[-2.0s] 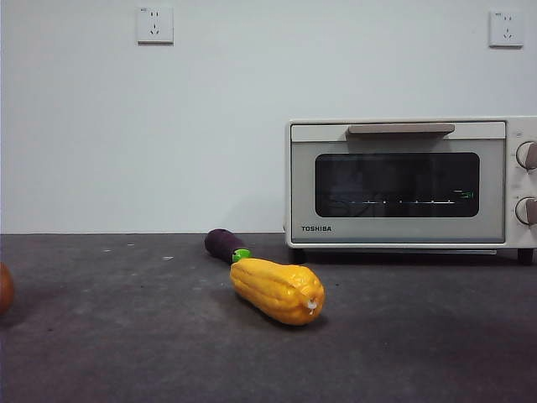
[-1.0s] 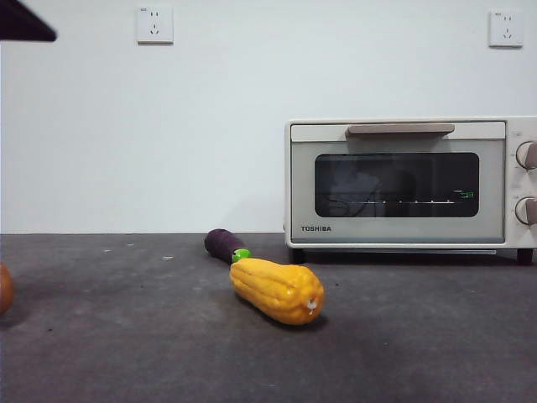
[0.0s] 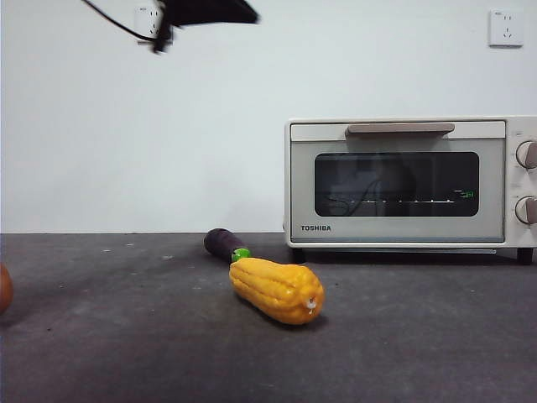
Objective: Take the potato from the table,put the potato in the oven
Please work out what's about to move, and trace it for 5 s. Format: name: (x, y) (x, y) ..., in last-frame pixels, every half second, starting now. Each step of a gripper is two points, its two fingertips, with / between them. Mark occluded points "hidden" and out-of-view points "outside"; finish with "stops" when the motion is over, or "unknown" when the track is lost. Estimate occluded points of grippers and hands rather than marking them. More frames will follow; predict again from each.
oven door with glass window: (398, 182) (398, 182) (398, 182) (398, 182) (398, 182) (398, 182) (398, 182) (399, 182) (403, 185) (408, 193) (411, 200)
left gripper: (257, 22)/(258, 18) (341, 67)/(342, 63) (363, 94)/(366, 90) (370, 112)/(373, 108) (372, 122)/(375, 119) (372, 124)/(376, 121) (372, 125)/(376, 122) (377, 127)/(381, 124) (391, 136)/(395, 133) (410, 161)/(415, 157) (420, 180)/(425, 176)

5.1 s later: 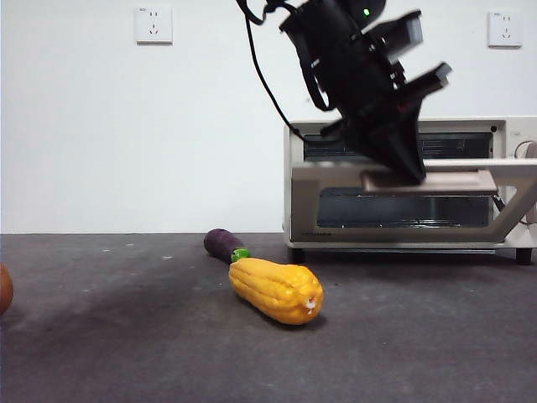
oven door with glass window: (411, 201) (415, 218) (417, 250) stops
left gripper: (420, 184)/(425, 180) (430, 222)/(437, 218) (428, 240)/(433, 237) (438, 161)/(445, 157) outside outside outside outside outside outside outside
right gripper: outside outside outside outside outside outside outside outside outside (64, 142)/(0, 107) (36, 243)/(0, 223)

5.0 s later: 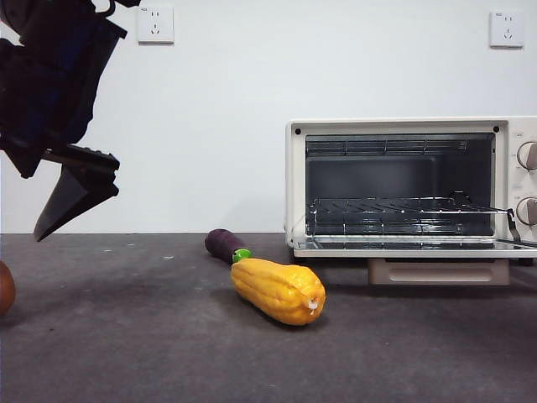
brown potato: (4, 288) (4, 288) hidden (14, 157) (84, 61) (320, 25) (451, 76) (440, 148) (416, 168) (386, 180) (383, 182)
right gripper: (37, 241)/(0, 220) (10, 294)/(0, 287) (7, 281)/(0, 275) (42, 179)/(0, 162) (121, 79)/(55, 65) (357, 22)/(293, 36) (490, 78)/(425, 94) (475, 158)/(410, 161) (442, 178)/(388, 179) (408, 192)/(362, 192) (405, 194)/(358, 194)

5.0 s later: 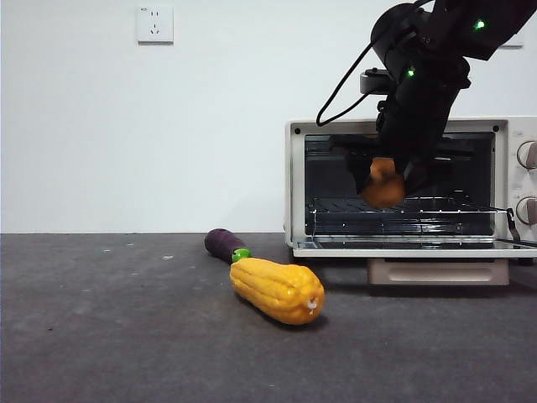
left gripper: outside outside outside outside (229, 122)/(237, 117) (245, 201)/(250, 197) (272, 226)/(277, 222) (282, 258)/(286, 254) (291, 258)/(294, 255) (293, 262)/(297, 259) (302, 268)/(305, 264)
right gripper: (404, 195)/(358, 195) (435, 166)/(362, 165) outside outside outside outside outside outside outside outside outside

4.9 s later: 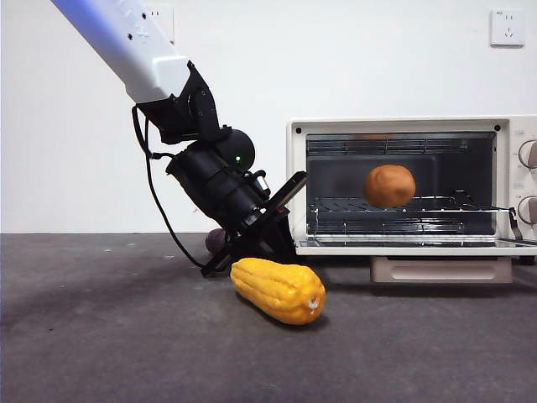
brown potato: (389, 186) (390, 179) (387, 176) (377, 182) (373, 183) stops
oven door with glass window: (420, 249) (422, 222) (415, 198) (400, 182) stops
left gripper: (297, 272)/(300, 268) (314, 259)/(317, 255) (323, 224)/(326, 221) (339, 170)/(342, 167) (324, 133)/(327, 131) outside outside outside outside outside outside

